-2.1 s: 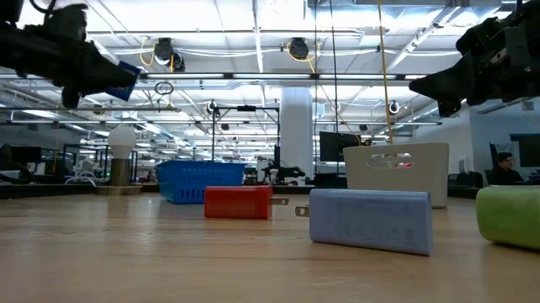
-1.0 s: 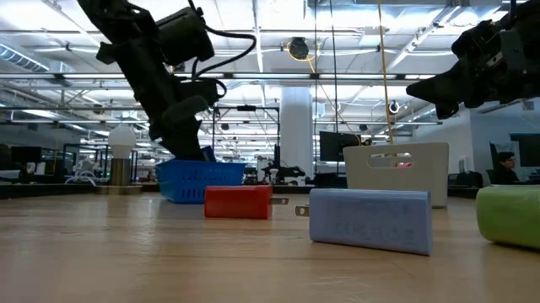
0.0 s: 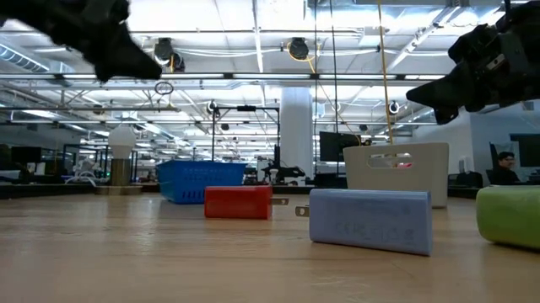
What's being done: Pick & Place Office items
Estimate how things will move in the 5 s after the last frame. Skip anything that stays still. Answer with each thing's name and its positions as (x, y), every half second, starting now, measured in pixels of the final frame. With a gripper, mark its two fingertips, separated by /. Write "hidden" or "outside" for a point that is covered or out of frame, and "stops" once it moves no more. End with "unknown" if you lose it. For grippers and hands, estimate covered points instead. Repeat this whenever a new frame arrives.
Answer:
red wall charger: (239, 202) (239, 202) (239, 202) (239, 202) (239, 202) (239, 202) (239, 202) (239, 202) (240, 202) (253, 167) (307, 46)
robot's left gripper: (163, 74)/(165, 68) (140, 84)/(140, 84) (139, 98)/(139, 97) (139, 104)/(140, 103) (140, 113)/(140, 113) (140, 115)/(141, 115) stops
robot's right gripper: (411, 98)/(411, 99) (409, 97)/(409, 97) (406, 66)/(406, 67) (367, 65)/(365, 69) (315, 24)/(297, 60) (259, 90)/(260, 121) (254, 148)/(258, 164) (251, 171)/(256, 180) (241, 192)/(241, 190) (239, 164)/(239, 168) (313, 12)/(308, 32)

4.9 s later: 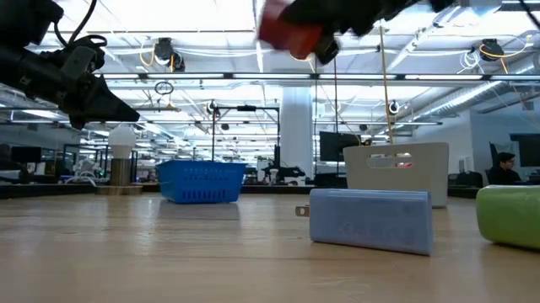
red wall charger: (289, 29) (377, 112) (392, 153) hidden hidden hidden hidden hidden hidden hidden hidden
robot's left gripper: (139, 118)/(140, 117) (139, 118)/(140, 117) (139, 118)/(139, 117) (139, 119)/(139, 118) (138, 119)/(139, 118) (139, 119)/(139, 118) (134, 110)/(134, 109) (135, 92)/(134, 91) stops
robot's right gripper: (290, 13)/(283, 36) (383, 108)/(387, 112) (387, 145)/(393, 148) (379, 140)/(386, 146) (367, 71)/(366, 85) (397, 52)/(395, 55) (406, 54)/(405, 54) (408, 60)/(408, 60) (404, 73)/(404, 73) (470, 63)/(454, 73) outside/(435, 102)

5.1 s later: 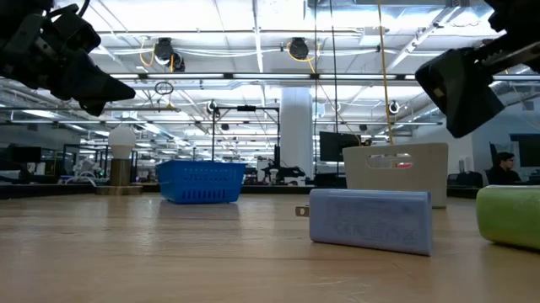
green and white highlighter: (515, 216) (515, 216) (515, 216) (517, 201) hidden hidden (422, 53) (403, 80) (395, 137) hidden hidden
robot's right gripper: outside/(434, 111) outside/(434, 147) outside/(445, 168) (535, 168)/(465, 175) outside/(411, 11) outside (424, 40)/(417, 52) (393, 66)/(392, 74) (392, 145)/(395, 146) (391, 151)/(396, 154) (378, 111)/(383, 121)

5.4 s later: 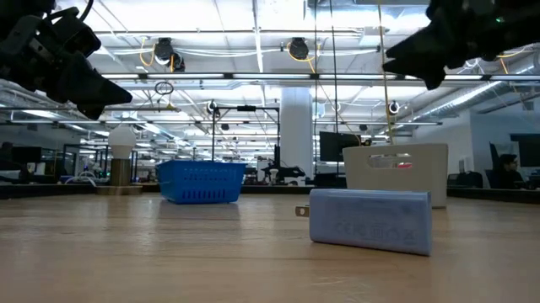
lavender wall charger: (370, 221) (370, 221) (370, 221) (370, 221) (370, 221) (370, 220) (372, 219) (361, 209) (357, 197) (334, 157) (294, 96)
robot's left gripper: (131, 97)/(130, 96) (129, 96)/(128, 95) (125, 75)/(123, 73) (170, 83)/(168, 81) (295, 75)/(285, 62) (363, 180)/(348, 165) (378, 212)/(370, 190) (347, 217)/(350, 212) (353, 213)/(350, 213) (337, 69)/(335, 52) (228, 18)/outside
robot's right gripper: (389, 48)/(387, 59) (416, 45)/(415, 46) (417, 63)/(417, 64) (418, 56)/(418, 56) (418, 74)/(417, 74) (418, 76)/(418, 76) (417, 76)/(417, 76) (417, 75)/(417, 75) (417, 77)/(417, 78) (416, 88)/(416, 88) (409, 81)/(409, 81)

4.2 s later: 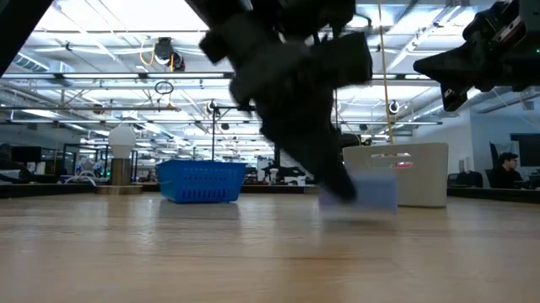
lavender wall charger: (358, 193) (318, 132) (278, 72) (239, 12) (285, 10) (313, 13) (321, 24) (350, 32) (380, 40) (400, 55) (412, 71)
robot's left gripper: (354, 197)/(351, 194) (288, 13)/outside (222, 29)/(213, 2) (243, 33)/outside (286, 27)/outside (313, 33)/outside (313, 42)/(306, 6) (296, 30)/outside outside (153, 11)/(153, 11) (134, 54)/(134, 53)
robot's right gripper: (417, 82)/(417, 82) (412, 94)/(412, 94) (399, 65)/(399, 65) (362, 7)/outside outside (324, 7)/outside (322, 11)/outside outside (383, 18)/(379, 23) (405, 35)/(401, 45) (417, 52)/(412, 62)

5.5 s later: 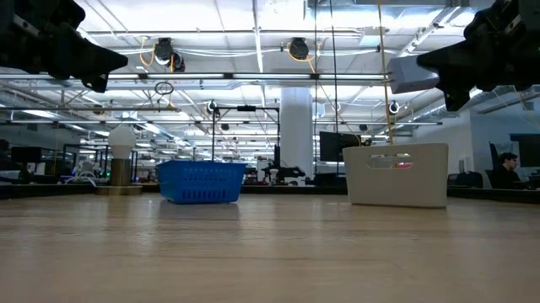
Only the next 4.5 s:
lavender wall charger: (414, 73) (408, 84) (403, 103) (397, 154) (388, 163) hidden hidden hidden hidden hidden
robot's left gripper: (126, 59)/(126, 59) (126, 66)/(125, 65) (126, 67)/(124, 65) (126, 67)/(124, 65) (126, 67)/(124, 65) (128, 57)/(126, 55) (130, 30)/(128, 27) (129, 51)/(128, 49) (134, 52)/(134, 52) (138, 80)/(138, 80)
robot's right gripper: (418, 54)/(414, 64) (418, 54)/(413, 64) (406, 89)/(407, 95) (397, 131)/(402, 133) (393, 148)/(400, 152) (386, 99)/(392, 111) (400, 39)/(398, 44) (420, 45)/(420, 45) (421, 69)/(421, 69) (420, 74)/(420, 74)

